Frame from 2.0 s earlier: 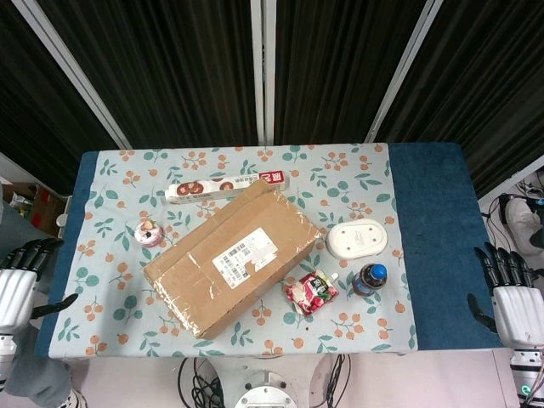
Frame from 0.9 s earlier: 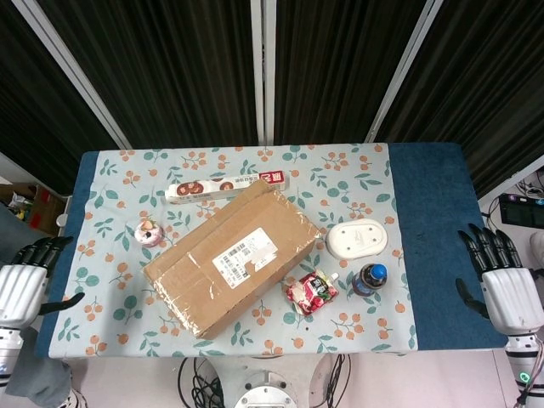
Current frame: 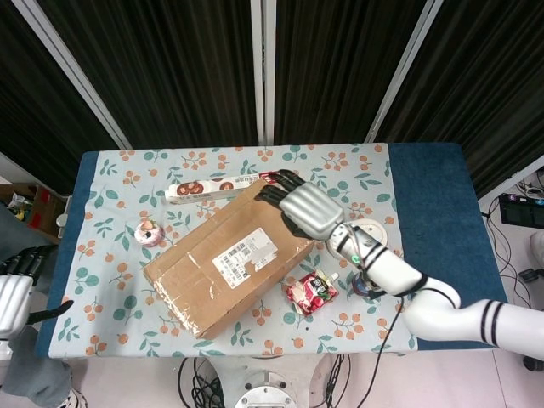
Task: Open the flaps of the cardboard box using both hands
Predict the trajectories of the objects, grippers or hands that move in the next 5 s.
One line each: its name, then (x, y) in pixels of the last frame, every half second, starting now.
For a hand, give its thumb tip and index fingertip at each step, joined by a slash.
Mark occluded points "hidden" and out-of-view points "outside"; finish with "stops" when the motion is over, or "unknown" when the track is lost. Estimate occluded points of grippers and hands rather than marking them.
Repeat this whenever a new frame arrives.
cardboard box: (232, 258) (232, 258) (232, 258) (232, 258) (232, 258) (238, 266) (242, 272) stops
left robot hand: (72, 302)/(56, 247) (68, 300)/(52, 244) (64, 301)/(47, 246) (68, 300)/(53, 244) (72, 298)/(56, 242) (75, 297)/(59, 241) (77, 297)/(62, 242) (74, 298)/(57, 243) (65, 300)/(46, 244) (61, 299)/(42, 243) (54, 298)/(34, 243)
right robot hand: (283, 215)/(256, 198) (236, 233)/(211, 216) (234, 236)/(214, 221) (244, 230)/(226, 220) (269, 229)/(249, 221) (317, 248)/(292, 240) (355, 262)/(324, 246) (331, 262)/(294, 233) (271, 264)/(228, 222) (264, 266)/(227, 224) (257, 265)/(223, 224)

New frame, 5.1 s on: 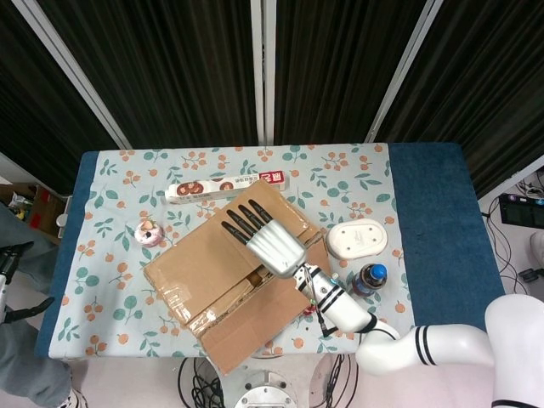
cardboard box: (239, 270) (238, 268) (236, 265) (231, 259) (231, 260) (233, 264) stops
left robot hand: (54, 298)/(33, 243) (46, 297)/(24, 241) (40, 298)/(16, 243) (34, 300)/(10, 244) (32, 299)/(9, 243) (65, 280)/(54, 229) (128, 270)/(134, 227) (192, 272)/(203, 234) (231, 274)/(231, 242) (232, 276)/(224, 249) (218, 274)/(207, 245)
right robot hand: (256, 265)/(223, 224) (235, 247)/(200, 201) (208, 229)/(171, 177) (185, 213)/(146, 158) (184, 208)/(146, 151) (270, 190)/(243, 139) (385, 215)/(377, 162) (458, 258)/(461, 200) (478, 264)/(485, 207) (482, 261)/(493, 203) (481, 261)/(495, 202)

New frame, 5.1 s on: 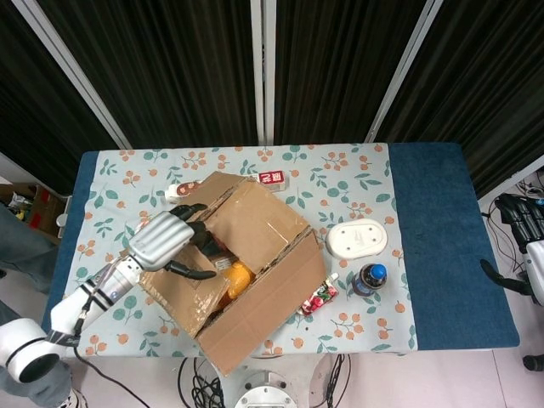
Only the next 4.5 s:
left robot hand: (215, 274)/(204, 244) (155, 287)/(132, 267) (121, 285)/(102, 249) (142, 270)/(142, 212) (202, 258)/(218, 206) (234, 244)/(249, 195) (257, 213)/(272, 156) (290, 180)/(303, 122) (299, 177)/(312, 120) (275, 191)/(288, 135)
right robot hand: (481, 261)/(496, 201) (470, 264)/(480, 204) (469, 268)/(479, 209) (482, 268)/(491, 206) (499, 264)/(508, 200) (508, 262)/(523, 204) (513, 262)/(530, 205) (520, 260)/(537, 207) (523, 265)/(540, 214) (516, 275)/(537, 223)

